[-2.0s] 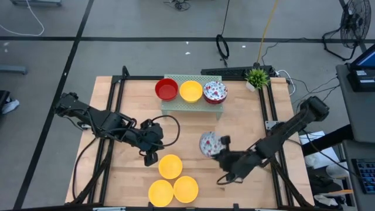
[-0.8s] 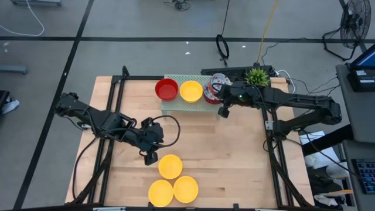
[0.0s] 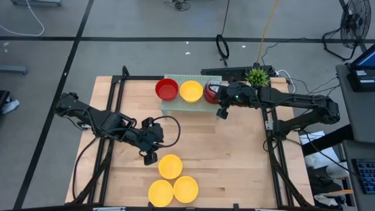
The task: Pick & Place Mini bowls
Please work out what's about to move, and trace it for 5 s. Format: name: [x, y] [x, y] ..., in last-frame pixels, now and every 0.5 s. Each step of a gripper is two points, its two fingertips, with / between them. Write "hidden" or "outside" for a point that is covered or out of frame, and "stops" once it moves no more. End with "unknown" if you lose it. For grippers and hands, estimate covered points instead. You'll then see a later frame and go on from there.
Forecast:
robot's left gripper: [165, 142]/[165, 146] [165, 142]/[165, 146] [166, 142]/[166, 145] [169, 161]/[169, 165] [163, 177]/[162, 181] [162, 172]/[160, 175] [159, 168]/[157, 171] [163, 173]/[160, 174] [165, 170]/[162, 172] stops
robot's right gripper: [214, 97]/[214, 95] [211, 96]/[213, 90] [213, 136]/[212, 130] [224, 171]/[222, 165] [224, 169]/[222, 164] stops

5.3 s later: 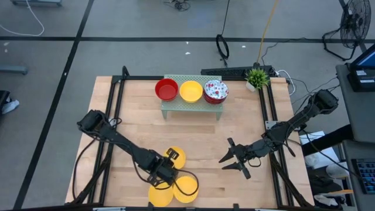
yellow bowl: [174, 159] [179, 157] [183, 155] [191, 119] [192, 91] stops
robot's left gripper: [171, 167]/[169, 170] [173, 166]/[171, 168] [178, 165]/[178, 165] [190, 130]/[190, 130] [191, 99]/[190, 99] [192, 96]/[192, 96] [192, 93]/[192, 97] [194, 122]/[193, 129] [180, 181]/[177, 188] [165, 204]/outside [161, 207]/outside
robot's right gripper: [222, 168]/[219, 162] [222, 168]/[219, 162] [222, 168]/[219, 163] [222, 168]/[220, 162] [222, 168]/[219, 162] [222, 168]/[220, 162] [222, 168]/[220, 162] [222, 168]/[219, 162] [227, 174]/[223, 168] stops

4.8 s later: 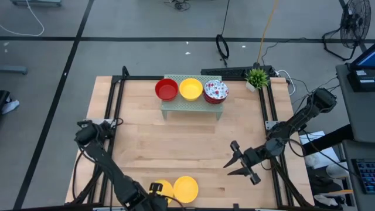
yellow bowl: [161, 193] [161, 193] [161, 193] [168, 179] [180, 155] [191, 132] [192, 113] [191, 96] [189, 82] stops
robot's left gripper: [162, 207]/outside [160, 203]/[159, 210] [163, 200]/[161, 208] [163, 200]/[163, 203] [171, 190]/[171, 190] [189, 150]/[189, 150] [194, 109]/[194, 109] [191, 92]/[191, 92] stops
robot's right gripper: [227, 174]/[224, 168] [226, 172]/[223, 166] [226, 173]/[223, 167] [226, 173]/[223, 167] [226, 173]/[223, 167] [226, 173]/[223, 167] [225, 173]/[223, 167] [225, 173]/[222, 167] [225, 173]/[222, 167] [225, 173]/[222, 167] [234, 180]/[229, 173]

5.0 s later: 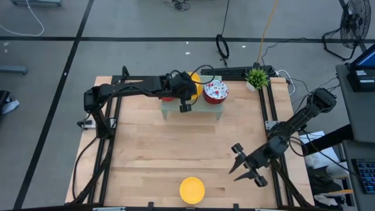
yellow bowl: [192, 190] [192, 190] [192, 190] [192, 190] [192, 190] [192, 190] [192, 186] [191, 168] [191, 121] [190, 84] [190, 85]
robot's left gripper: [193, 93]/[193, 94] [192, 88]/[193, 95] [194, 133]/[193, 141] [187, 194]/[182, 201] [187, 198]/[183, 205] [186, 193]/[182, 199] [186, 193]/[185, 195] [187, 181]/[187, 181] [194, 128]/[194, 128] [191, 94]/[191, 94] [193, 95]/[193, 95]

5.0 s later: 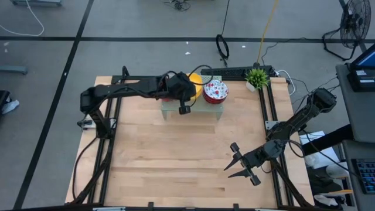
robot's left gripper: [193, 95]/[193, 95] [191, 93]/[191, 94] [190, 88]/[192, 96] [178, 122]/[174, 131] [146, 128]/[142, 139] [134, 126]/[133, 137] [136, 135]/[133, 146] [138, 146]/[133, 155] [145, 142]/[140, 151] [153, 135]/[150, 143] [154, 134]/[151, 142]
robot's right gripper: [228, 177]/[224, 171] [228, 177]/[225, 171] [229, 177]/[226, 171] [260, 191]/[252, 187] [251, 167]/[246, 161] [244, 150]/[241, 144] [241, 148]/[238, 143] [241, 148]/[238, 142] [238, 141]/[237, 135] stops

